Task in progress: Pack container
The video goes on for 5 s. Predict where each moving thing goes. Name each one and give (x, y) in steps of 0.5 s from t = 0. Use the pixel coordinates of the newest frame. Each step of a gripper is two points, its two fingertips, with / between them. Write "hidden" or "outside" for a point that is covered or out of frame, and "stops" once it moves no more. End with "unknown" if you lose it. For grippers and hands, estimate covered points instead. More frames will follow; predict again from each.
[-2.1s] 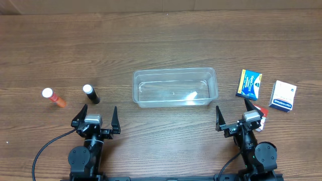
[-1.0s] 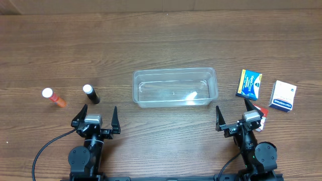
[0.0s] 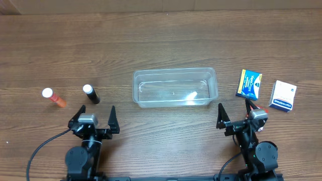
dark bottle with white cap: (92, 94) hidden hidden (92, 94) (91, 96) (100, 93) (137, 70) (145, 84) (141, 85) stops
robot's left gripper: (86, 107)/(113, 107) (79, 86)/(108, 83) (73, 90)/(103, 84) (74, 94)/(98, 85) (85, 94)/(93, 91) (85, 91)/(91, 88) (137, 67)/(143, 67) (142, 79)/(147, 79) (135, 75)/(153, 75) (85, 58)/(116, 49) (26, 103)/(55, 81)
robot's right gripper: (220, 105)/(246, 100) (215, 71)/(242, 68) (216, 80)/(243, 79) (220, 78)/(247, 79) (220, 78)/(247, 79) (220, 78)/(247, 79) (220, 78)/(247, 79) (220, 78)/(247, 79) (220, 78)/(247, 79) (222, 78)/(249, 79) (223, 78)/(251, 78)

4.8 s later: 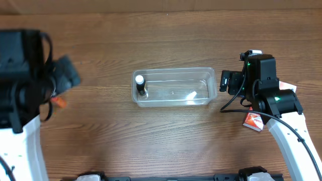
orange tube with white cap: (54, 98) (54, 98) (54, 98) (63, 86) (118, 67) (145, 87) (144, 89) (142, 92) stops
robot's left gripper: (38, 90)/(71, 71) (30, 109)/(51, 88) (49, 105)/(59, 95) (58, 99)/(62, 95) (110, 70)/(116, 69) (142, 86)/(148, 86) (141, 94)/(146, 94) (135, 93)/(153, 94) (130, 83)/(155, 84) (71, 63)/(101, 51) (56, 66)/(83, 49)
robot's right gripper: (223, 78)/(251, 79) (224, 78)/(251, 78) (223, 78)/(251, 78) (223, 78)/(251, 78) (223, 78)/(251, 78) (223, 78)/(251, 78) (223, 78)/(251, 78) (223, 78)/(251, 79) (223, 78)/(251, 79) (249, 61)/(278, 69) (241, 82)/(264, 89)

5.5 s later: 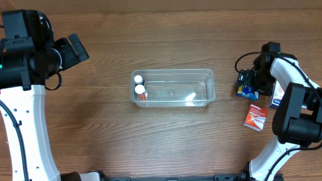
blue and yellow VapoDrops box: (249, 84) (228, 80) (207, 76) (196, 84) (195, 89) stops
white and blue Hansaplast box: (283, 96) (283, 96) (283, 96) (283, 96) hidden (283, 96) (283, 96) (283, 96) (282, 94) (281, 92) (237, 88)
robot's right gripper: (238, 87)/(259, 93) (241, 84)/(258, 88) (201, 73)/(220, 72) (188, 91)/(206, 91) (190, 84)/(215, 84) (288, 55)/(313, 70) (277, 79)/(300, 90) (273, 89)/(295, 100) (268, 93)/(288, 104) (273, 87)/(289, 95) (209, 64)/(229, 64)

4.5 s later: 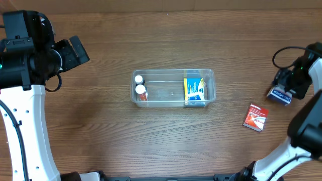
white and blue Hansaplast box: (281, 92) (237, 88) (192, 85) (174, 86) (173, 89) stops
red and white medicine box: (256, 118) hidden hidden hidden hidden (256, 118) (256, 118) (256, 118) (253, 117) (253, 116) (230, 64)
robot's right gripper: (273, 87)/(289, 95) (209, 64)/(229, 64) (167, 82)/(185, 80) (166, 90)/(184, 88) (166, 91)/(189, 88) (241, 64)/(269, 75) (248, 100)/(271, 115) (245, 109)/(267, 119) (243, 114)/(261, 122) (245, 114)/(259, 120) (221, 61)/(237, 63)

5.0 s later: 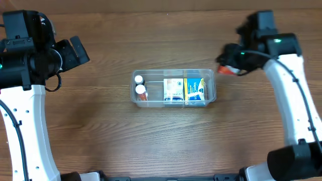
red and white medicine box: (230, 64) (194, 84) (193, 89) stops
robot's left gripper: (56, 66)/(85, 52) (56, 66)/(85, 52) (56, 66)/(85, 52) (56, 65)/(84, 51) (71, 50)/(101, 47) (74, 67)/(105, 66) (73, 114)/(105, 115) (75, 123)/(107, 123) stops
robot's right gripper: (221, 61)/(237, 63) (185, 85)/(199, 83) (187, 91)/(205, 90) (185, 74)/(209, 72) (221, 36)/(246, 40) (236, 43)/(265, 49) (237, 96)/(265, 100) (235, 101)/(263, 104) (233, 105)/(261, 103) (227, 105)/(255, 99) (225, 106)/(253, 99)

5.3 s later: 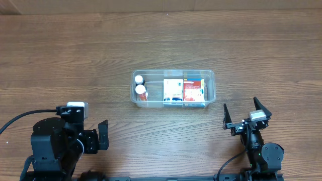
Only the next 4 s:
robot's left gripper: (75, 123)/(107, 123) (75, 120)/(106, 120) (76, 104)/(106, 103) (79, 109)/(107, 106) stops

